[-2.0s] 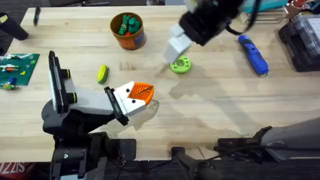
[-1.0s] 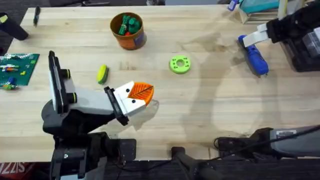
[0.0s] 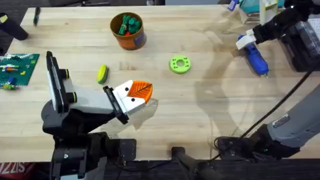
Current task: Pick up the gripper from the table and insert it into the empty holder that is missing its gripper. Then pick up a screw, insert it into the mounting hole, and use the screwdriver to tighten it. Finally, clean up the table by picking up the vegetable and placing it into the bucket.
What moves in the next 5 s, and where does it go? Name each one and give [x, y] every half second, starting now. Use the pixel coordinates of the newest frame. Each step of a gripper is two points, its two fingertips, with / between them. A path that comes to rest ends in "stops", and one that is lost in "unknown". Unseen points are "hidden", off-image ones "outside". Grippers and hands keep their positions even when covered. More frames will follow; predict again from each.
blue electric screwdriver: [254, 55] [254, 56] [255, 56] [257, 56] [265, 52] [273, 49] [262, 42] [222, 32] [207, 28] [175, 28] [145, 29]
right gripper: [240, 51]/[250, 41] [241, 50]/[252, 42] [242, 50]/[254, 43] [245, 49]/[257, 43] [254, 43]/[264, 37] [262, 37]/[271, 32] [251, 28]/[259, 22] [211, 14]/[216, 5] [197, 15]/[210, 0] [165, 21]/[181, 0] [133, 27]/[149, 0]

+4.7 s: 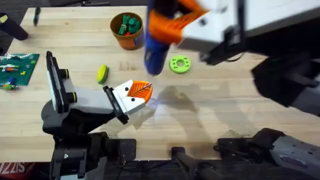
blue electric screwdriver: [161, 28] [135, 30] [109, 33] [100, 36] [101, 39] [102, 42] [102, 42] [102, 43] [98, 41] [97, 18] [131, 17]
right gripper: [149, 24]/[166, 0] [122, 29]/[138, 0] [95, 33]/[109, 0] [85, 36]/[98, 2] [86, 39]/[97, 5] [86, 42]/[97, 8] [86, 42]/[97, 10] [87, 43]/[97, 11] [81, 40]/[89, 8] outside outside

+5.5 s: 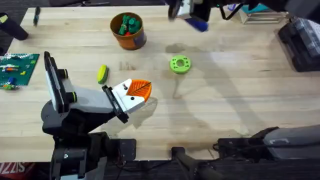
blue electric screwdriver: [193, 17] [210, 17] [207, 30] [205, 35] stops
left gripper: [150, 82]/[151, 84] [150, 82]/[151, 84] [150, 82]/[151, 84] [146, 76]/[156, 90] [140, 70]/[157, 90] [113, 65]/[137, 72] [77, 65]/[110, 59] [77, 65]/[108, 60] [91, 69]/[115, 69] [91, 77]/[114, 77] [94, 78]/[108, 78]
right gripper: [177, 12]/[183, 1] [194, 22]/[199, 10] [195, 39]/[198, 23] [192, 42]/[197, 23] [191, 26]/[198, 8] [196, 20]/[204, 0] [202, 22]/[209, 0] [203, 24]/[211, 2] stops

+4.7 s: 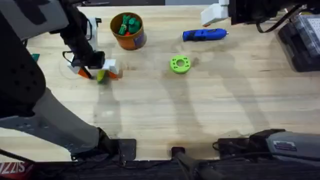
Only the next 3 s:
yellow and green toy corn: [102, 74] [102, 74] [100, 67] [100, 34] [106, 17] [115, 21] [122, 24]
left gripper: [90, 78]/[112, 78] [97, 78]/[105, 78] [96, 71]/[104, 71] [96, 36]/[105, 37] [98, 15]/[111, 17] [100, 15]/[121, 16] [102, 15]/[129, 15]

